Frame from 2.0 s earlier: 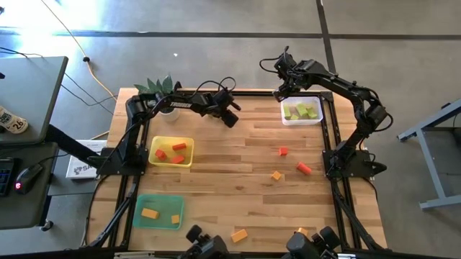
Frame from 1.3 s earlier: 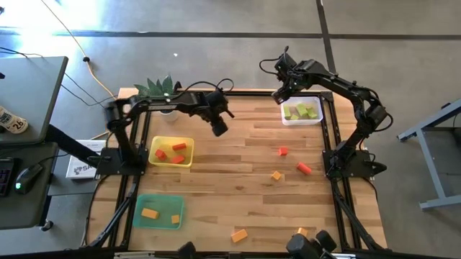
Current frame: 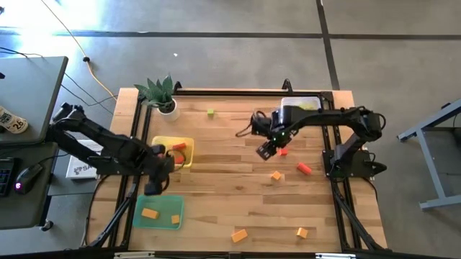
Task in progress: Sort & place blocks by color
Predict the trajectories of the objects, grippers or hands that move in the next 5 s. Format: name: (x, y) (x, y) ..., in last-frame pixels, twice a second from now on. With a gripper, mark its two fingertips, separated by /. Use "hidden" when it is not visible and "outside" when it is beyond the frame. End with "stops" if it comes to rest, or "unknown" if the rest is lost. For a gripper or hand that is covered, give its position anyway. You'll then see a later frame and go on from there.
red cylinder block: (304, 168) (304, 168) (304, 168) (304, 168) hidden hidden hidden hidden (262, 140) (247, 127) (238, 119)
robot's left gripper: (166, 173)/(165, 178) (162, 192)/(161, 198) (160, 205)/(158, 213) (158, 206)/(155, 216) (159, 201)/(156, 212) (171, 179)/(169, 190) (187, 152)/(188, 163) (202, 131)/(204, 141) (213, 119)/(216, 128) (225, 119)/(227, 127) (231, 114)/(234, 122)
robot's right gripper: (271, 152)/(278, 147) (278, 172)/(285, 166) (290, 186)/(296, 180) (303, 184)/(309, 178) (304, 176)/(310, 169) (306, 174)/(312, 168) (302, 174)/(305, 172) (286, 170)/(288, 168) (263, 147)/(264, 144) (246, 133)/(247, 130) (237, 125)/(237, 121)

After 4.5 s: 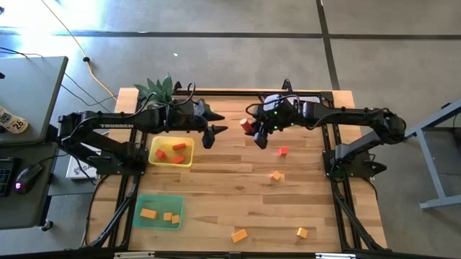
red cylinder block: (247, 127) (238, 119) (233, 115) (230, 116) (227, 117) (216, 126) (206, 135) (196, 144) (187, 152) stops
robot's left gripper: (225, 119)/(227, 127) (231, 114)/(234, 122) (233, 109)/(236, 117) (233, 109)/(235, 116) (233, 112)/(234, 117) (216, 126)/(218, 130) (191, 143)/(192, 148) (182, 147)/(184, 153) stops
robot's right gripper: (246, 133)/(247, 130) (237, 125)/(237, 121) (233, 123)/(233, 120) (228, 125)/(228, 121) (228, 124)/(229, 118) (231, 123)/(233, 117) (234, 115)/(237, 109) (243, 120)/(245, 114) (251, 133)/(255, 128) (266, 155)/(270, 150) (272, 168)/(278, 163)

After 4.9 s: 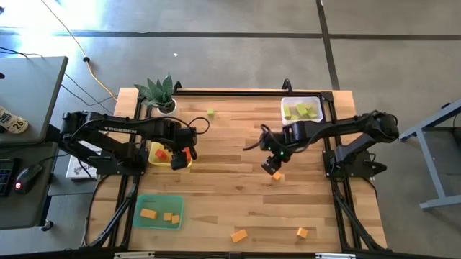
orange cube: (276, 176) hidden hidden hidden hidden (253, 171) (242, 165) (236, 158) (232, 146) (230, 138) (229, 136)
robot's left gripper: (182, 146)/(184, 155) (184, 146)/(185, 155) (184, 146)/(186, 155) (185, 146)/(186, 155) (189, 145)/(190, 155) (203, 148)/(204, 157) (222, 154)/(221, 162) (229, 151)/(226, 161) (232, 140)/(230, 152) (233, 131)/(232, 143) (233, 131)/(232, 139)
robot's right gripper: (271, 166)/(276, 161) (277, 176)/(282, 171) (277, 178)/(282, 173) (276, 179)/(280, 174) (276, 179)/(279, 176) (258, 177)/(260, 174) (242, 170)/(244, 167) (235, 162)/(236, 159) (232, 149)/(234, 147) (229, 141)/(232, 140) (228, 138)/(231, 137)

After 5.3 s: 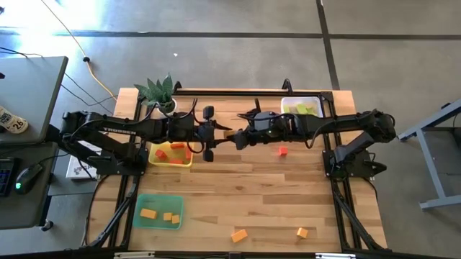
orange cube: (229, 135) hidden hidden hidden hidden hidden hidden (160, 205) stops
robot's left gripper: (232, 131)/(232, 138) (222, 146)/(221, 152) (193, 177)/(191, 182) (166, 196)/(163, 202) (162, 203)/(159, 209) (161, 204)/(156, 211) (166, 199)/(160, 208) (178, 173)/(174, 183) (191, 137)/(192, 147) (196, 127)/(199, 136) (195, 121)/(198, 130)
robot's right gripper: (228, 138)/(232, 136) (227, 137)/(233, 134) (234, 140)/(240, 137) (234, 143)/(241, 140) (234, 143)/(241, 140) (251, 147)/(259, 144) (270, 142)/(279, 138) (277, 132)/(286, 128) (281, 127)/(289, 122) (282, 140)/(290, 136) (280, 153)/(288, 149)

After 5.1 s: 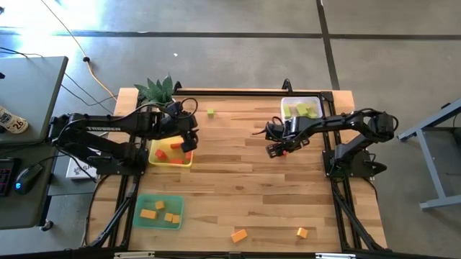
red cube: (283, 151) hidden hidden (246, 147) (240, 147) (235, 158) (234, 160) (234, 160) hidden hidden hidden
robot's left gripper: (195, 120)/(198, 129) (195, 116)/(199, 125) (198, 122)/(200, 131) (206, 135)/(207, 143) (211, 134)/(215, 138) (212, 144)/(215, 148) (218, 156)/(222, 159) (231, 160)/(235, 161) stops
robot's right gripper: (280, 153)/(288, 150) (279, 154)/(287, 152) (276, 156)/(279, 155) (250, 154)/(252, 151) (241, 152)/(243, 149) (235, 163)/(237, 159) (233, 167)/(234, 163) (238, 163)/(238, 159) (238, 163)/(239, 159) (236, 162)/(237, 158) (234, 161)/(235, 157)

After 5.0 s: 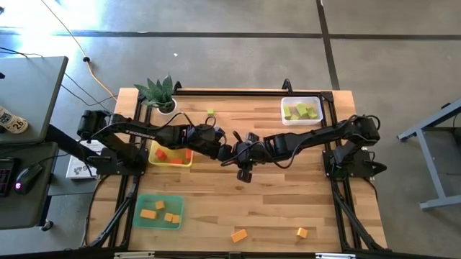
robot's left gripper: (233, 159)/(236, 160) (233, 159)/(235, 161) (227, 159)/(229, 162) (200, 153)/(202, 158) (173, 145)/(176, 150) (172, 147)/(175, 154) (171, 150)/(176, 158) (181, 156)/(186, 164) stops
robot's right gripper: (234, 161)/(235, 157) (233, 163)/(235, 156) (234, 165)/(237, 158) (233, 162)/(237, 154) (236, 179)/(240, 172) (242, 206)/(243, 197) (245, 212)/(244, 201) (242, 229)/(238, 219) (244, 236)/(239, 227) (246, 240)/(241, 231) (243, 236)/(241, 232)

